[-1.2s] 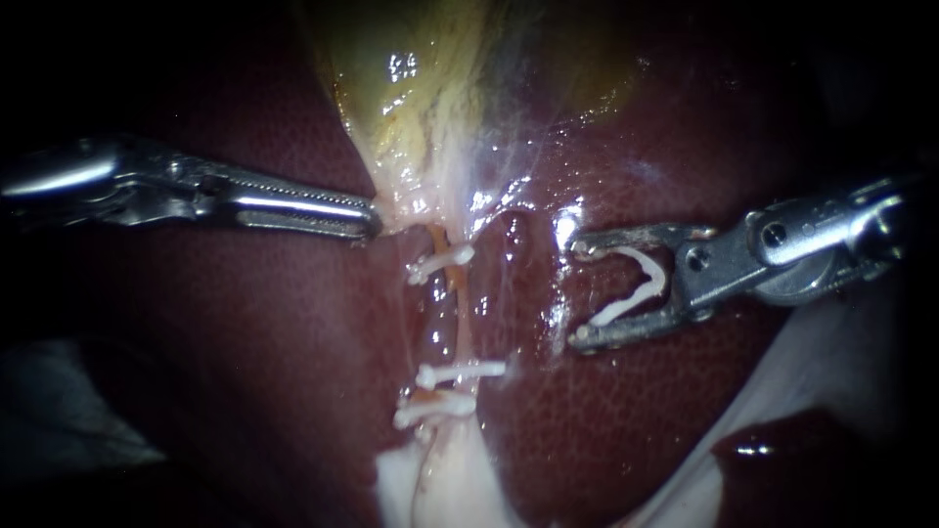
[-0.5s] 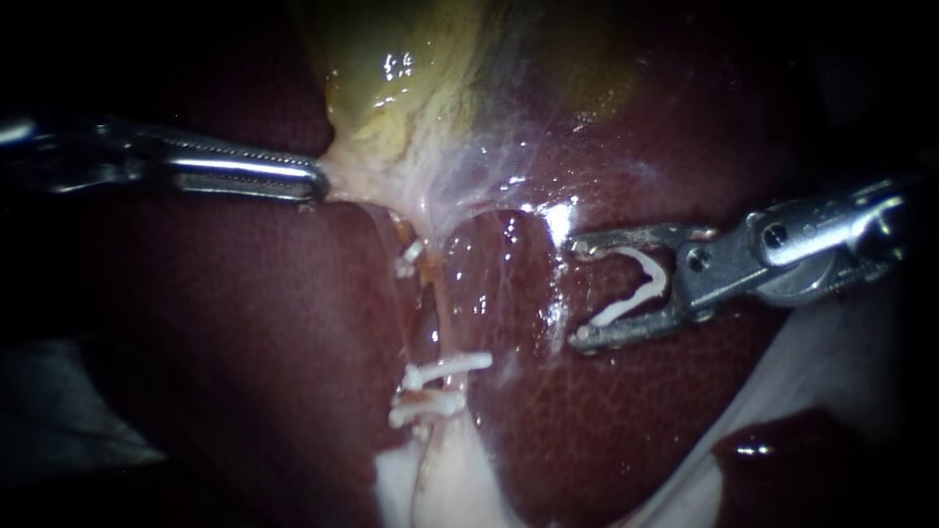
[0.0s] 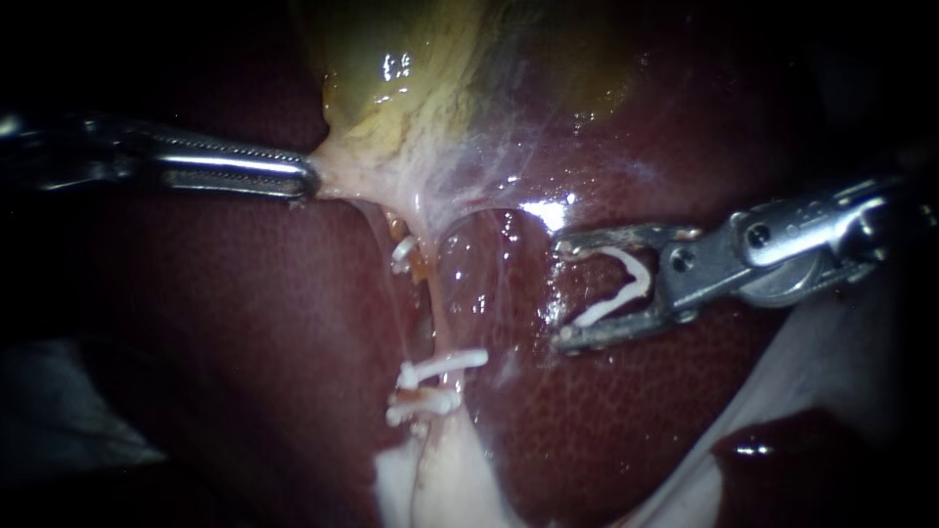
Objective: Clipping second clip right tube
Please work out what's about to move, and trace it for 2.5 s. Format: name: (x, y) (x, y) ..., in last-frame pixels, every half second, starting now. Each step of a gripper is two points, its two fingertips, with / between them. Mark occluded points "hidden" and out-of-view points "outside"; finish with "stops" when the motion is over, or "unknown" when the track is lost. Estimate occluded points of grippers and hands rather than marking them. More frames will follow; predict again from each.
white surgical clip: (615, 286) (547, 323) (498, 328) (455, 340) (440, 350) (424, 360)
right gripper: (558, 246)/(556, 343) (496, 290)/(490, 380) (454, 302)/(442, 379) (414, 315)/(402, 386) (395, 336)/(387, 391) (376, 357)/(371, 397)

